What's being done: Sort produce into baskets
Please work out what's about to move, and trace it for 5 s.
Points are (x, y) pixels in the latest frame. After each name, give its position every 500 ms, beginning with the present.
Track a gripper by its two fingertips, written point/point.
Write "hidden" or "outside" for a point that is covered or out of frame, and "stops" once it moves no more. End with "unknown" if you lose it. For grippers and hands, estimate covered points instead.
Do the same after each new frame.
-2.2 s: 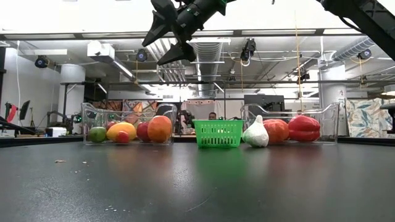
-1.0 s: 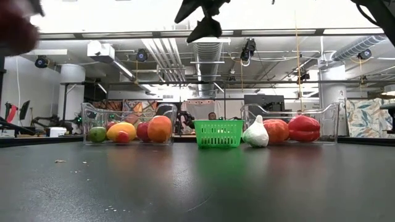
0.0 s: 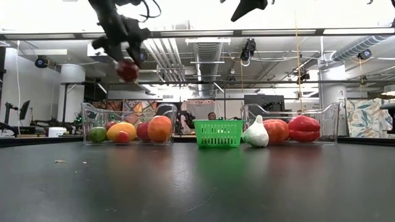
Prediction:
dark red apple: (128, 70) (137, 93) (136, 111) (136, 128) stops
left gripper: (123, 65)/(140, 68) (135, 84)/(151, 90) (139, 90)/(152, 93) (140, 77)/(154, 74) (137, 41)/(150, 24) (135, 23)/(146, 1) (134, 22)/(146, 0) (132, 24)/(145, 2) stops
right gripper: (221, 2)/(232, 22) (225, 18)/(237, 33) (227, 24)/(239, 37) (228, 25)/(241, 40) (242, 43)/(257, 53) (268, 73)/(288, 82) (258, 103)/(285, 111) (249, 108)/(275, 117) (249, 115)/(274, 123) (249, 117)/(270, 124) (249, 120)/(265, 125)

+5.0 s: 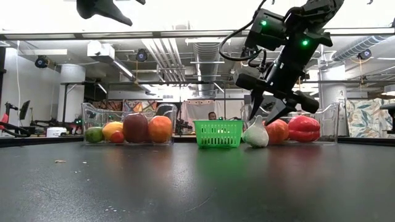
white garlic bulb: (256, 133) (256, 133) (256, 132) (254, 122) (251, 87) (274, 97) (283, 107) (283, 110) (282, 114) stops
green plastic basket: (218, 133) (218, 133) (218, 133) (217, 133) (209, 133) stops
left gripper: (132, 25)/(145, 4) (132, 25)/(145, 4) (132, 25)/(145, 4) (132, 25)/(145, 4) (132, 25)/(145, 4) (132, 25)/(145, 4) (132, 25)/(145, 4) (136, 14)/(145, 2) (140, 2)/(145, 0) (131, 11)/(127, 2) (110, 31)/(103, 6)
right gripper: (249, 120)/(265, 125) (252, 120)/(263, 124) (254, 119)/(262, 122) (253, 109)/(261, 111) (254, 75)/(260, 78) (275, 84)/(280, 86) (281, 96)/(287, 96) (275, 76)/(283, 79) (270, 57)/(278, 63) (261, 32)/(265, 39) (280, 30)/(281, 34)

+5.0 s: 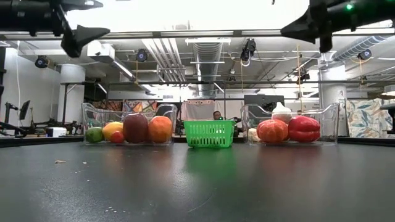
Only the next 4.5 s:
left gripper: (110, 31)/(103, 6) (108, 75)/(106, 55) (109, 83)/(108, 68) stops
right gripper: (280, 30)/(281, 34) (292, 54)/(293, 57) (292, 58)/(293, 61) (296, 58)/(297, 62) (303, 59)/(303, 62) stops

